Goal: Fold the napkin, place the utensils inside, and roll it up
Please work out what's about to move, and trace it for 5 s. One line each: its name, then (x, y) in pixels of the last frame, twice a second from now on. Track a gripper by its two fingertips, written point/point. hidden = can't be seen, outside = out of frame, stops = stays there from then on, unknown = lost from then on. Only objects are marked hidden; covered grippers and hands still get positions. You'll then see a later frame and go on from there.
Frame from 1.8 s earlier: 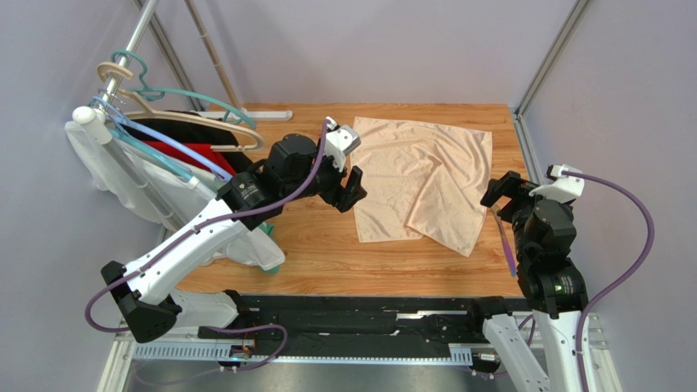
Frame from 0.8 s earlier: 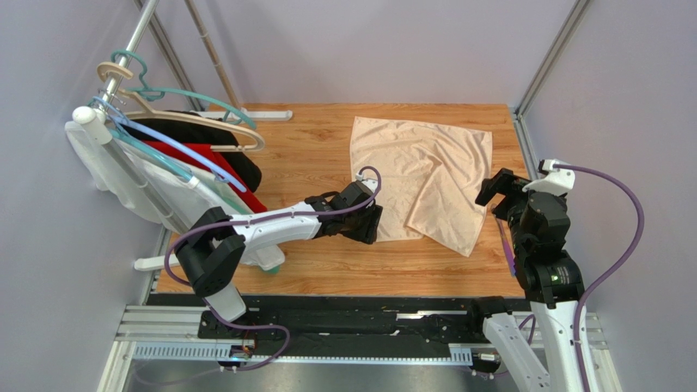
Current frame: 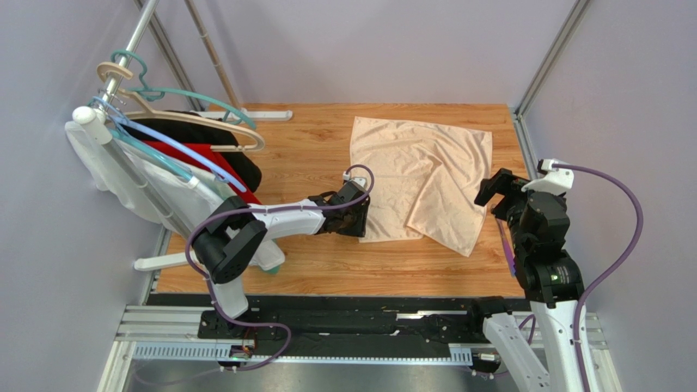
peach cloth napkin: (421, 182) (421, 182) (421, 182) (418, 187) (408, 195) (402, 200) (401, 201) (401, 201) (401, 201) (401, 201) (399, 195)
robot's left gripper: (355, 231)/(365, 232) (359, 232)/(367, 234) (360, 232)/(360, 232) (343, 237)/(343, 237) (323, 241)/(323, 241) (307, 228)/(334, 236) (332, 202)/(356, 216) (337, 207)/(359, 221) (338, 204)/(360, 217) (349, 217)/(371, 225) (350, 213)/(371, 216)
robot's right gripper: (484, 181)/(518, 193) (483, 181)/(517, 193) (484, 181)/(518, 193) (473, 182)/(505, 192) (459, 191)/(488, 202) (486, 193)/(514, 211) (496, 206)/(520, 219) (475, 226)/(493, 237) (454, 229)/(473, 240) (450, 224)/(468, 235) (449, 211)/(468, 221)

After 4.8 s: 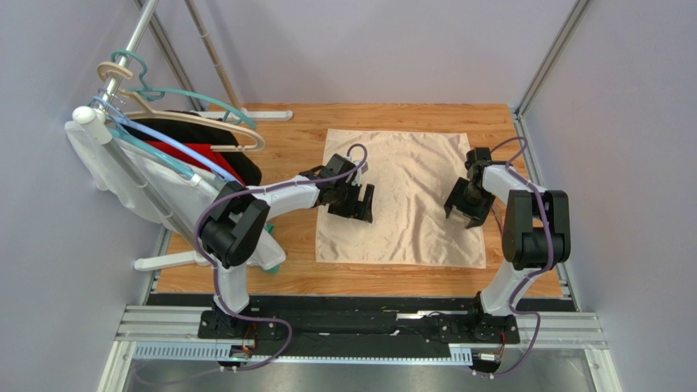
peach cloth napkin: (400, 198) (399, 188) (399, 188) (399, 188) (399, 188) (399, 188) (399, 188) (399, 189) (402, 191) (416, 199) (414, 198)
robot's left gripper: (350, 216)/(371, 221) (352, 207)/(372, 210) (351, 176)/(373, 183) (341, 189)/(362, 198) (341, 188)/(362, 197) (341, 189)/(361, 198) (341, 189)/(361, 198) (341, 189)/(361, 198) (340, 189)/(361, 199) (341, 190)/(361, 199) (335, 185)/(356, 194)
robot's right gripper: (449, 217)/(468, 227) (448, 197)/(467, 206) (477, 222)/(496, 234) (479, 246)/(491, 253) (481, 243)/(491, 250) (487, 239)/(496, 246) (484, 240)/(492, 246) (486, 241)/(488, 243) (489, 243)/(489, 243) (515, 234)/(515, 234) (494, 188)/(494, 188)

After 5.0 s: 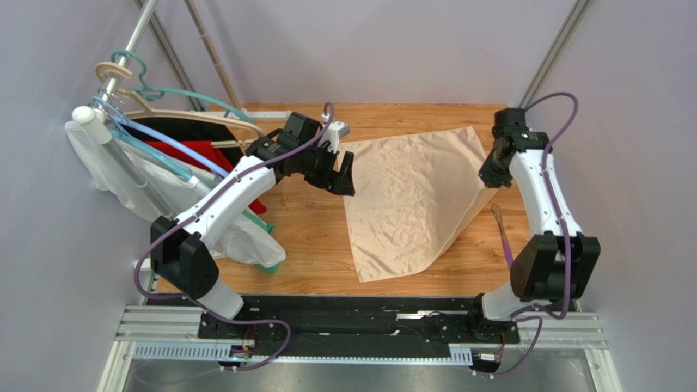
peach cloth napkin: (414, 198) (407, 195) (400, 191) (398, 190) (395, 189) (393, 188) stops
robot's left gripper: (333, 184)/(354, 193) (320, 178)/(341, 184) (318, 177)/(339, 183) (318, 177)/(339, 183) (318, 178)/(339, 184) (318, 179)/(339, 184) (318, 179)/(339, 184) (319, 179)/(340, 185) stops
robot's right gripper: (490, 185)/(490, 185) (428, 169)/(428, 169) (398, 158)/(398, 158) (374, 150)/(374, 150) (362, 149)/(362, 149) (351, 141)/(351, 141) (347, 143)/(347, 143) (345, 137)/(345, 137) (344, 139)/(345, 139) (339, 135)/(352, 143) (403, 135)/(418, 146)

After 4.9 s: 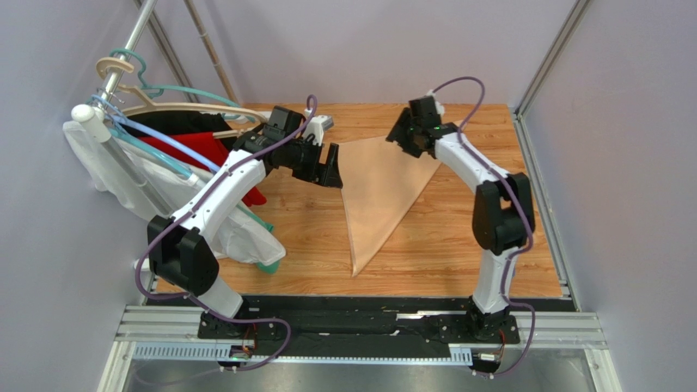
robot's left gripper: (322, 180)/(342, 186) (346, 200)/(366, 212) (352, 220)/(371, 231) (354, 223)/(373, 233) (356, 230)/(375, 241) (371, 253)/(389, 264) (364, 264)/(381, 274) (366, 255)/(384, 266) (364, 266)/(381, 278) (359, 275)/(376, 287) (370, 241)/(388, 259)
robot's right gripper: (391, 139)/(406, 149) (433, 151)/(444, 158) (430, 172)/(439, 178) (431, 177)/(436, 179) (435, 178)/(435, 178) (440, 185)/(440, 185) (440, 185)/(440, 185) (440, 185)/(440, 185) (441, 185)/(441, 185) (440, 185)/(440, 185) (449, 179)/(461, 186)

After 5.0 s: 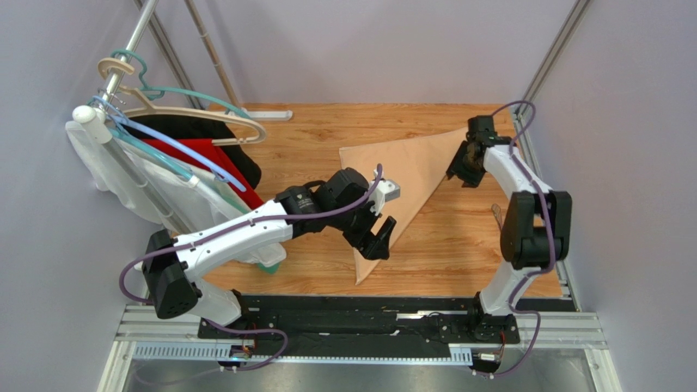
purple metal knife: (504, 240) (504, 240) (504, 240) (498, 239) (472, 220) (461, 222) (459, 222) (454, 226) (451, 232) stops
robot's left gripper: (371, 237)/(388, 256) (352, 223)/(369, 238) stops
robot's right gripper: (452, 179)/(465, 185) (501, 213)/(515, 222) (495, 215)/(508, 221) (494, 214)/(501, 216) (470, 196)/(474, 197) (458, 201)/(466, 202) (458, 202)/(462, 203) (457, 206)/(460, 207) (455, 203)/(455, 203) (451, 216)/(461, 219) (447, 222)/(457, 226)

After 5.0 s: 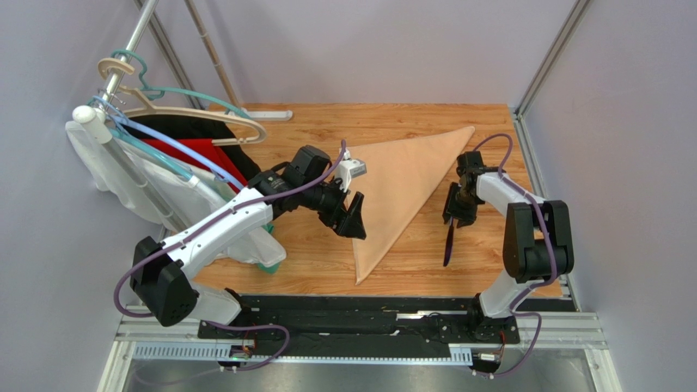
purple metal knife: (451, 232) (448, 230) (447, 229) (432, 218) (416, 210) (411, 209) (411, 209) (411, 209) (411, 209) (414, 208) (419, 209)
robot's right gripper: (447, 222)/(457, 226) (449, 222)/(452, 223) (448, 221)/(449, 221) (439, 206)/(440, 206) (428, 194)/(429, 195) (415, 197)/(416, 197) (411, 199)/(416, 201) (408, 182)/(413, 184) (410, 179)/(415, 181) (414, 179)/(419, 181) (423, 181)/(428, 183)

